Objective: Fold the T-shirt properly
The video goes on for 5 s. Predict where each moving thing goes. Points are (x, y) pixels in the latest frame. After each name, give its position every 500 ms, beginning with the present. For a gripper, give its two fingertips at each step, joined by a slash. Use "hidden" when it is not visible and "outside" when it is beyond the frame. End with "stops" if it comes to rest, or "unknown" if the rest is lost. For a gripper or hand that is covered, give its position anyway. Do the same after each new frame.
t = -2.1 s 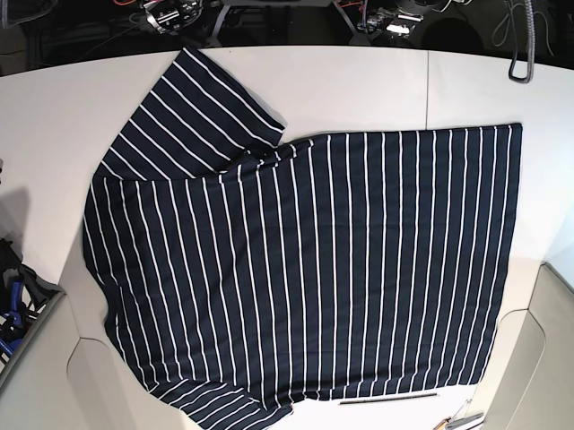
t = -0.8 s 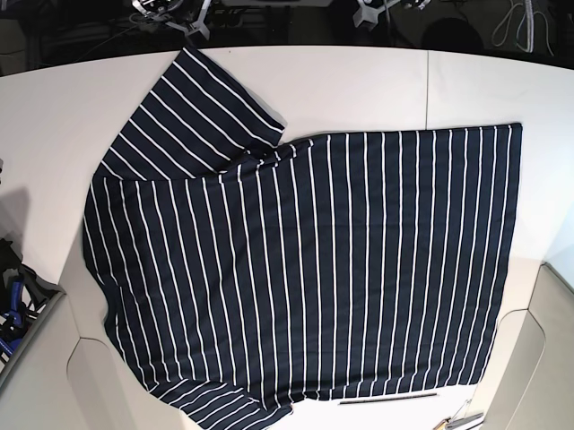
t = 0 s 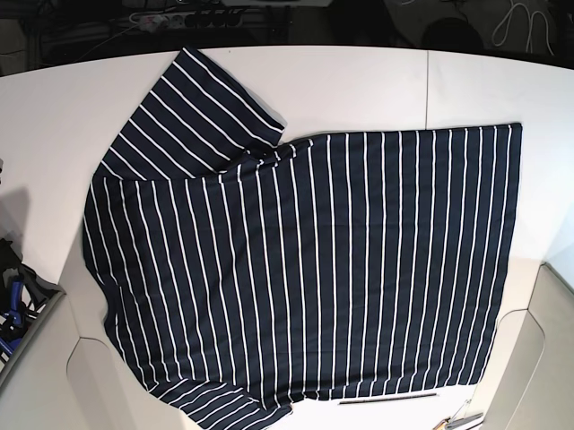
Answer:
robot's left gripper: outside outside outside (492, 0)/outside (518, 44)/(489, 39) (530, 81)/(501, 81) (549, 105)/(526, 111) (553, 110)/(531, 118) (560, 130)/(538, 138) (538, 152)/(516, 160) (519, 137)/(498, 141)
robot's right gripper: outside outside outside (159, 32)/(151, 37) (128, 85)/(103, 92) (125, 89)/(103, 90) (147, 90)/(127, 89) (185, 96)/(164, 96) (197, 100)/(177, 100) stops

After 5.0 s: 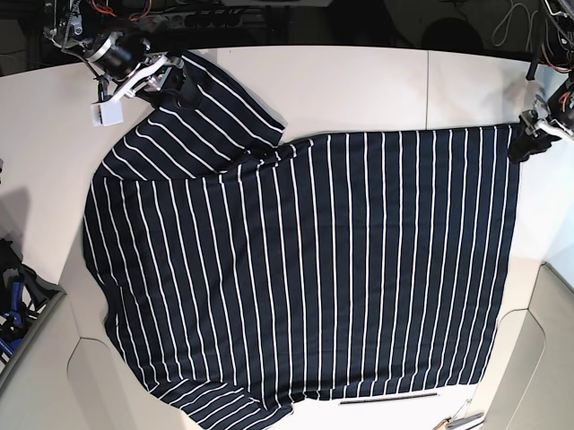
navy T-shirt with white stripes: (294, 253) (294, 253) (294, 253) (295, 252) (299, 246) (303, 230) (308, 219) (308, 251) (306, 261) (305, 270) (306, 273)
robot's left gripper: (519, 137)/(498, 141) (514, 126)/(493, 127) (508, 129)/(488, 131) (495, 127)/(494, 128) (517, 130)/(516, 130) (531, 118)/(530, 118) (542, 118)/(541, 118) (558, 162)/(556, 162) (535, 209)/(533, 208) (539, 208)/(537, 208) (540, 220)/(539, 220)
robot's right gripper: (198, 100)/(177, 100) (198, 101)/(178, 101) (207, 101)/(187, 101) (199, 98)/(198, 98) (187, 98)/(186, 98) (187, 68)/(187, 68) (167, 54)/(167, 54) (129, 118)/(129, 118) (113, 178)/(112, 178) (106, 214)/(105, 215) (145, 255)/(145, 255)

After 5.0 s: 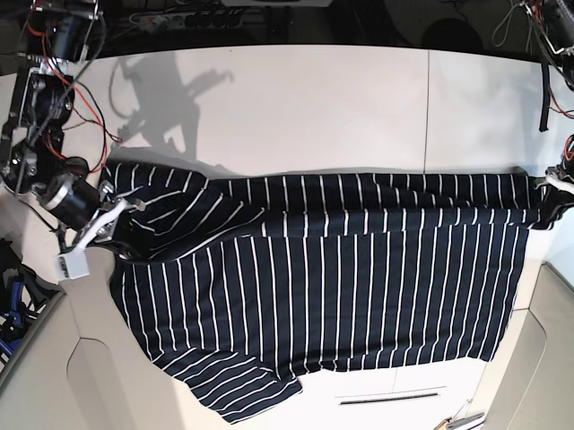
robot's left gripper: (540, 220)/(539, 220) (526, 227)/(524, 227) (526, 235)/(524, 235) (535, 226)/(522, 230) (550, 201)/(535, 210) (537, 198)/(520, 206) (532, 194)/(513, 204) (532, 193)/(513, 203) (533, 193)/(514, 203) (539, 189)/(521, 199) (516, 195)/(503, 201)
robot's right gripper: (145, 255)/(145, 255) (163, 284)/(162, 284) (157, 278)/(157, 278) (167, 277)/(144, 277) (90, 277)/(73, 266) (99, 215)/(82, 205) (115, 211)/(98, 202) (157, 219)/(140, 210) (154, 219)/(137, 210) (154, 219)/(137, 210) (149, 218)/(138, 213)

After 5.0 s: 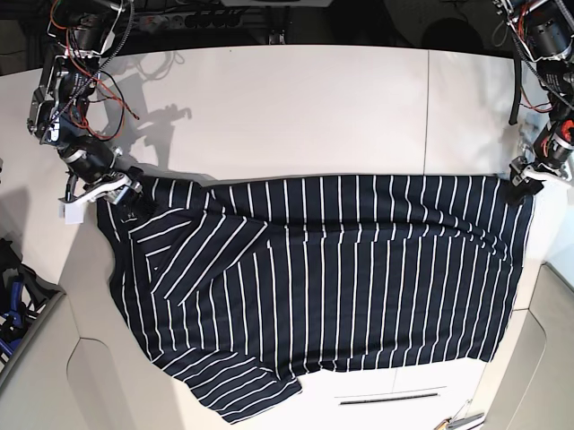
navy T-shirt with white stripes: (306, 275) (306, 276) (303, 265) (300, 243) (297, 218) (297, 210) (297, 203) (297, 197) stops
robot's left gripper: (516, 195)/(503, 201) (513, 208)/(511, 209) (522, 205)/(521, 206) (529, 164)/(528, 165) (524, 136)/(523, 137) (518, 116)/(517, 116) (522, 111)/(521, 112) (524, 109)/(519, 110) (547, 112)/(537, 115) outside/(572, 134) (567, 182)/(551, 186)
robot's right gripper: (149, 218)/(138, 213) (144, 221)/(143, 220) (130, 224)/(129, 224) (112, 176)/(112, 175) (112, 151)/(111, 151) (113, 133)/(112, 133) (114, 121)/(113, 121) (118, 121)/(109, 120) (90, 130)/(77, 128) (54, 185)/(40, 182) (55, 262)/(41, 258)

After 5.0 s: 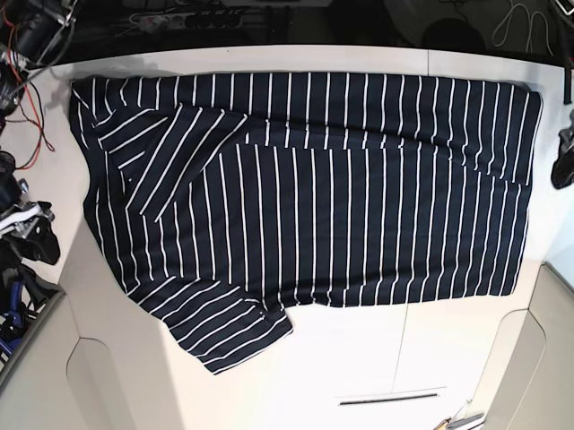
navy T-shirt with white stripes: (297, 197) (297, 197) (297, 197) (297, 197) (297, 197) (296, 197) (296, 198) (295, 190) (296, 172) (296, 162) (295, 159)
robot's left gripper: (567, 182)/(551, 186) (542, 234)/(520, 236) (539, 252)/(520, 261) (541, 238)/(524, 251) (520, 247)/(503, 260) (508, 256)/(491, 269) (495, 268)/(493, 269) (502, 273)/(500, 274) (525, 245)/(524, 245) (517, 208)/(516, 208) (511, 207)/(510, 207)
robot's right gripper: (55, 262)/(41, 258) (86, 291)/(70, 283) (94, 286)/(77, 274) (95, 282)/(78, 270) (109, 273)/(93, 260) (148, 278)/(131, 267) (150, 267)/(149, 267) (137, 279)/(136, 279) (117, 244)/(115, 245) (118, 197)/(117, 197) (83, 272)/(60, 267)

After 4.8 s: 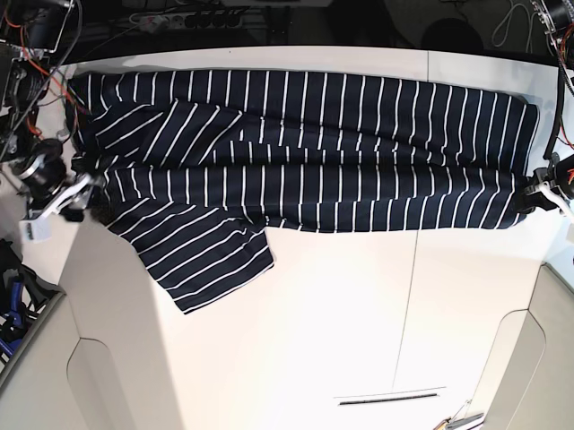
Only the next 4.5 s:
navy T-shirt with white stripes: (295, 159) (295, 159) (295, 159) (295, 159) (295, 159) (297, 151) (298, 135) (298, 132) stops
robot's left gripper: (515, 208)/(514, 208) (512, 209)/(511, 209) (512, 210)/(511, 210) (512, 210)/(511, 210) (513, 208)/(512, 208) (516, 197)/(515, 197) (526, 166)/(524, 166) (525, 149)/(524, 149) (536, 158)/(522, 153) (566, 159)/(545, 158)
robot's right gripper: (112, 220)/(88, 220) (119, 287)/(96, 282) (188, 272)/(164, 269) (184, 270)/(180, 270) (180, 278)/(180, 278) (150, 241)/(150, 241) (146, 201)/(145, 202) (155, 141)/(155, 141) (164, 126)/(143, 131) (106, 176)/(98, 178)

